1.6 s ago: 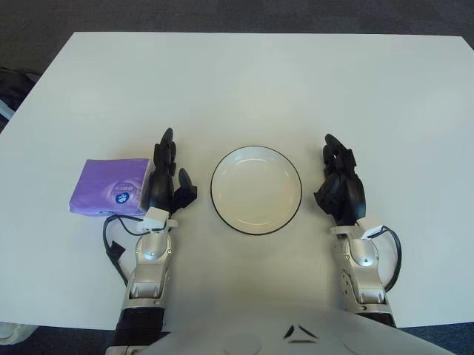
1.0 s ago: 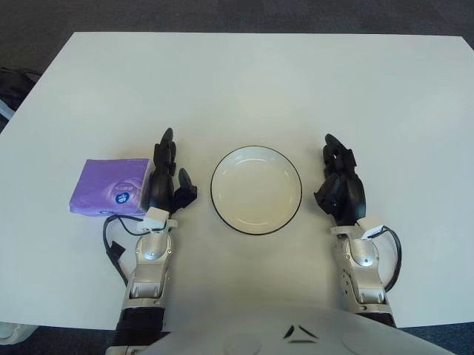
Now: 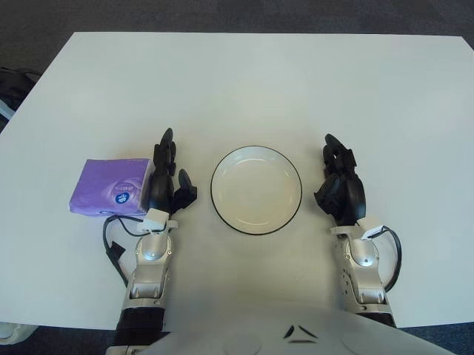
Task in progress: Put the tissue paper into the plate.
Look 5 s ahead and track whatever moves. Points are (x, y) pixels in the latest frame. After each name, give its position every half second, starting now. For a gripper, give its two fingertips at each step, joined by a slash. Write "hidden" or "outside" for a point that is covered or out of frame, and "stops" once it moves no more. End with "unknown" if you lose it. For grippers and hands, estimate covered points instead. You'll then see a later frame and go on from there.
purple tissue pack: (113, 186) (98, 187) (83, 187) stops
left gripper: (182, 170)/(170, 129) (163, 160)/(150, 119) (144, 150)/(131, 108) (110, 116)/(97, 56) (104, 121)/(84, 52) (81, 152)/(71, 66) (70, 184)/(90, 99) (63, 189)/(90, 108) (72, 190)/(101, 118) (77, 190)/(106, 123) (77, 194)/(107, 130)
right gripper: (335, 175)/(327, 135) (335, 174)/(327, 135) (335, 174)/(327, 135) (332, 172)/(324, 132) (330, 170)/(322, 130) (329, 168)/(320, 128) (327, 167)/(316, 127) stops

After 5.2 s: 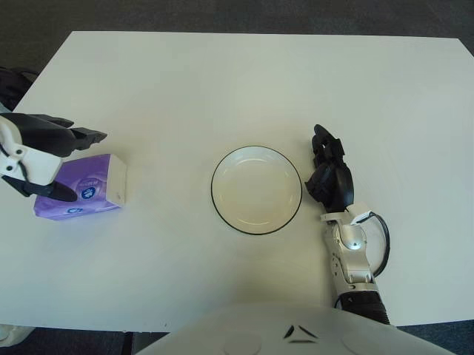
purple tissue pack: (81, 186) (81, 186) (82, 186) (83, 186) (83, 186) (84, 185) (84, 184) (81, 179) (76, 171) (68, 161) (61, 154)
left gripper: (76, 197)/(106, 135) (78, 198)/(104, 138) (83, 205)/(105, 149) (89, 210)/(109, 158) (96, 210)/(112, 160) (105, 207)/(114, 159) (104, 209)/(115, 159) (101, 207)/(111, 156) (95, 200)/(104, 150) (87, 189)/(93, 143) (79, 180)/(84, 137)
right gripper: (325, 164)/(316, 125) (325, 164)/(316, 126) (325, 164)/(316, 126) (325, 164)/(316, 126) (325, 164)/(316, 126) (326, 164)/(316, 126) (329, 164)/(319, 126) (332, 164)/(321, 127) (334, 164)/(323, 128) stops

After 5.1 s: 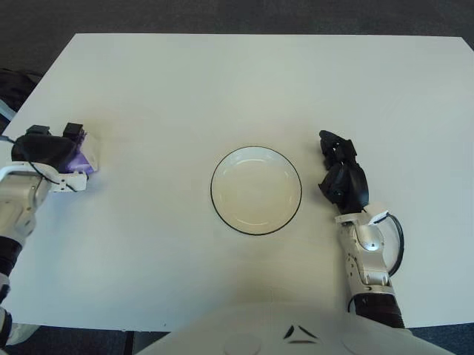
purple tissue pack: (61, 155) (92, 161) (119, 164) (137, 166) (170, 172) (190, 162) (204, 155) (206, 154) (210, 154) (218, 159) (223, 165)
left gripper: (78, 180)/(84, 136) (116, 185)/(114, 140) (144, 188)/(140, 143) (157, 193)/(158, 146) (181, 202)/(188, 153) (196, 196)/(207, 143) (206, 192)/(222, 137) (207, 189)/(226, 136) (209, 190)/(231, 138) (215, 194)/(241, 147) (220, 197)/(247, 154)
right gripper: (338, 166)/(320, 132) (338, 168)/(317, 148) (337, 169)/(314, 160) (337, 168)/(315, 161) (337, 167)/(315, 158) (339, 163)/(316, 149) (339, 161)/(320, 137) (335, 162)/(325, 127) (332, 163)/(327, 123) stops

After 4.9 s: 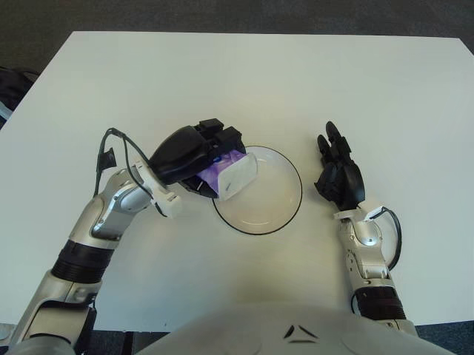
purple tissue pack: (221, 164) (232, 166) (243, 169) (250, 168) (250, 162) (250, 157) (249, 148) (254, 152) (263, 170) (272, 190) (270, 203)
white plate with dark rim: (256, 190) (262, 199) (267, 207) (271, 213) (272, 214) stops
left gripper: (218, 197)/(245, 153) (227, 198)/(256, 156) (237, 200)/(267, 159) (243, 199)/(274, 158) (244, 195)/(276, 153) (245, 190)/(277, 148) (244, 183)/(275, 139) (246, 188)/(280, 143) (251, 207)/(290, 160) (257, 228)/(298, 180) (252, 238)/(296, 196)
right gripper: (330, 163)/(329, 122) (330, 163)/(328, 122) (329, 163)/(327, 122) (328, 162)/(326, 122) (326, 160)/(323, 120) (324, 159)/(320, 119) (322, 156)/(317, 117) (319, 153)/(315, 113) (316, 147)/(312, 107) (314, 143)/(311, 104) (314, 143)/(311, 104)

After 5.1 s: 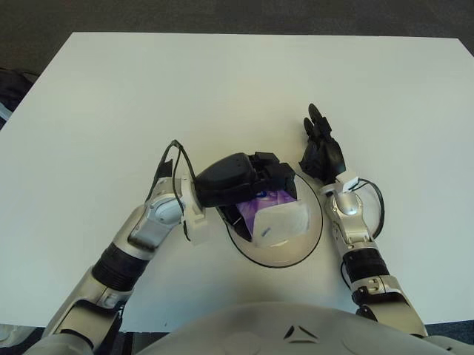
purple tissue pack: (270, 206) (273, 203) (277, 200) (279, 198) (279, 198) (280, 197) (276, 197) (274, 196) (273, 194) (269, 187) (264, 176)
white plate with dark rim: (274, 217) (275, 211) (276, 206) (276, 203) (275, 202) (275, 201) (273, 201) (271, 200) stops
left gripper: (251, 240)/(295, 199) (256, 235)/(299, 196) (262, 230)/(302, 194) (264, 228)/(303, 192) (265, 227)/(302, 191) (265, 226)/(301, 190) (258, 229)/(308, 178) (255, 229)/(309, 170) (253, 227)/(309, 162) (248, 218)/(301, 150) (240, 198)/(284, 125)
right gripper: (314, 143)/(311, 104) (314, 143)/(312, 105) (315, 143)/(312, 105) (314, 142)/(311, 105) (313, 142)/(309, 105) (312, 141)/(307, 104) (306, 136)/(303, 99) (306, 136)/(300, 98) (307, 138)/(298, 98) (308, 137)/(301, 98) (308, 135)/(306, 98)

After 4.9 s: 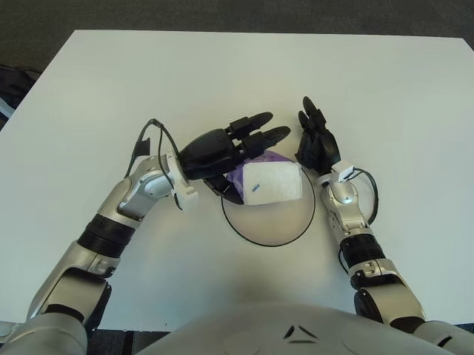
purple tissue pack: (264, 178) (264, 166) (264, 169) (264, 192) (264, 206) stops
left gripper: (242, 203)/(289, 130) (233, 176)/(265, 104) (225, 167)/(255, 95) (221, 167)/(250, 95) (217, 167)/(247, 95) (212, 162)/(240, 92) (200, 142)/(218, 81) (188, 124)/(191, 74) (185, 128)/(179, 90) (182, 130)/(173, 95) (180, 131)/(167, 97)

